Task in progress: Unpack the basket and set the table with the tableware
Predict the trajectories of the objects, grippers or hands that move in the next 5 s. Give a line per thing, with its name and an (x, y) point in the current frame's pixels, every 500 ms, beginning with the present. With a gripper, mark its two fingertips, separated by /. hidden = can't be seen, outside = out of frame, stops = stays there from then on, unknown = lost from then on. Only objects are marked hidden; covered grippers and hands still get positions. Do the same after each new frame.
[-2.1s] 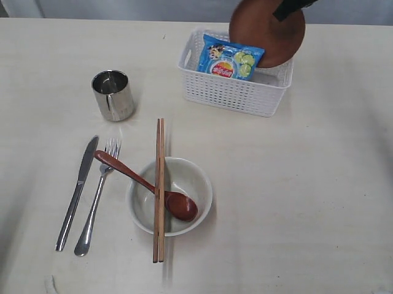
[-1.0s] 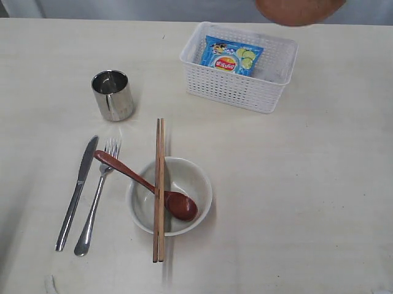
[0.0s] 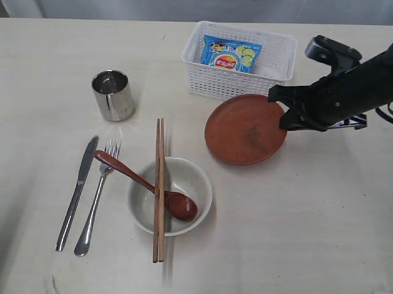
brown round plate: (246, 129) (199, 118) (182, 120) (178, 125) (172, 129) stops
blue bag of chips: (229, 59) (229, 59) (229, 59) (229, 59) (229, 59) (229, 60) (226, 59) (251, 65) (272, 70) (274, 70) (271, 72)
white plastic basket: (239, 65) (239, 65) (239, 65) (239, 65) (239, 65) (239, 65) (236, 63) (268, 68) (295, 73) (298, 73) (294, 73)
robot's right gripper: (284, 123)/(287, 124) (239, 121)/(242, 122) (215, 115)/(220, 117) (203, 93)/(224, 97) (227, 16)/(257, 24) (244, 64)/(271, 71) (234, 62)/(257, 69) (293, 68)/(293, 68) (328, 60)/(328, 60) (275, 60)/(303, 66) (280, 71)/(309, 75)

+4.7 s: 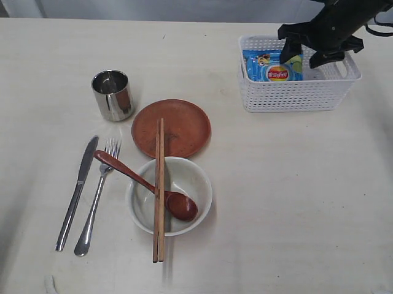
blue bag of chips: (274, 70) (268, 73) (269, 68) (275, 50) (270, 40) (219, 60) (187, 94) (184, 109) (174, 117) stops
white plastic basket: (298, 73) (291, 72) (288, 72) stops
wooden chopstick: (157, 190) (157, 190) (157, 190) (157, 190) (157, 190) (157, 190) (152, 185) (142, 183) stops
wooden chopstick: (161, 190) (161, 190) (161, 190) (161, 190) (161, 190) (161, 190) (159, 196) stops
robot's right gripper: (280, 61)/(309, 66) (277, 74)/(301, 75) (286, 77)/(286, 77) (295, 43)/(295, 43) (306, 11)/(307, 11) (234, 61)/(235, 61) (205, 82)/(205, 81) (204, 90)/(204, 90) (192, 102)/(194, 102) (182, 110)/(208, 105) (191, 133)/(210, 129)

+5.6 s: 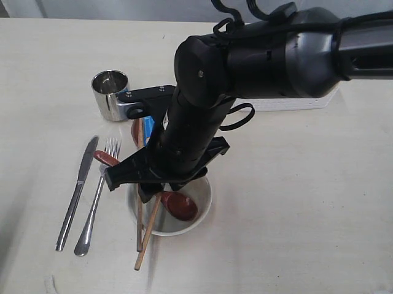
wooden chopstick: (140, 183) (140, 183) (140, 183) (140, 183) (140, 185) (139, 186) (138, 188) (154, 197) (152, 200) (150, 204) (150, 206)
wooden chopstick: (158, 198) (158, 198) (158, 198) (158, 198) (164, 197) (171, 195) (178, 193) stops
dark red wooden spoon: (148, 186) (148, 186) (148, 186) (148, 186) (146, 187) (142, 189) (139, 191) stops
robot's right gripper: (143, 198)/(174, 187) (157, 187)/(159, 186) (137, 181)/(159, 172) (119, 197)/(144, 185) (127, 196)/(152, 184) (128, 207)/(153, 193) (141, 204)/(145, 202) (161, 216)/(166, 213) (162, 221)/(167, 219) (157, 222)/(161, 219) (145, 229)/(171, 215)

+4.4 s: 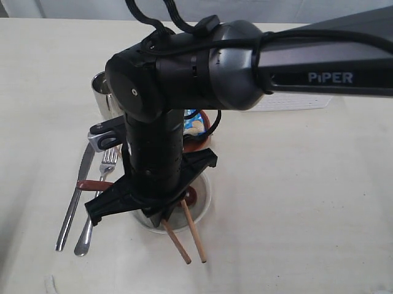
robot's right gripper: (157, 221)/(162, 219) (147, 227)/(169, 216) (144, 212)/(173, 196) (149, 205)/(190, 178) (142, 223)/(180, 193) (139, 224)/(176, 193) (142, 203)/(180, 174) (131, 212)/(188, 169) (132, 223)/(190, 181) (140, 224)/(196, 183) (140, 222)/(196, 181)

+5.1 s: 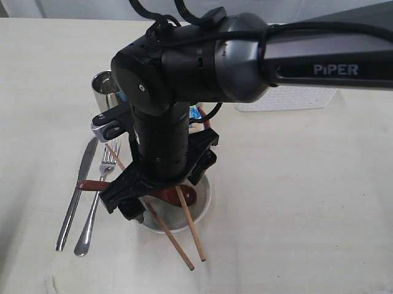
wooden chopstick: (149, 207) (151, 205) (151, 205) (152, 205) (152, 205) (156, 204) (161, 198) (162, 203) stops
wooden chopstick: (180, 192) (176, 194) (173, 194) (171, 194) (172, 194) (172, 195) (168, 198) (168, 202) stops
robot's right gripper: (140, 218)/(192, 182) (150, 211)/(182, 188) (151, 214)/(178, 187) (153, 216)/(176, 186) (154, 217)/(181, 190) (155, 220)/(184, 196) (166, 213)/(176, 204) (154, 227)/(192, 196) (135, 200)/(174, 169) (132, 84)/(132, 84) outside

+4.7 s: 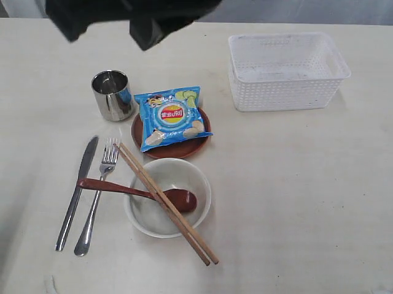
robot's right gripper: (143, 39)/(143, 39) outside outside stops

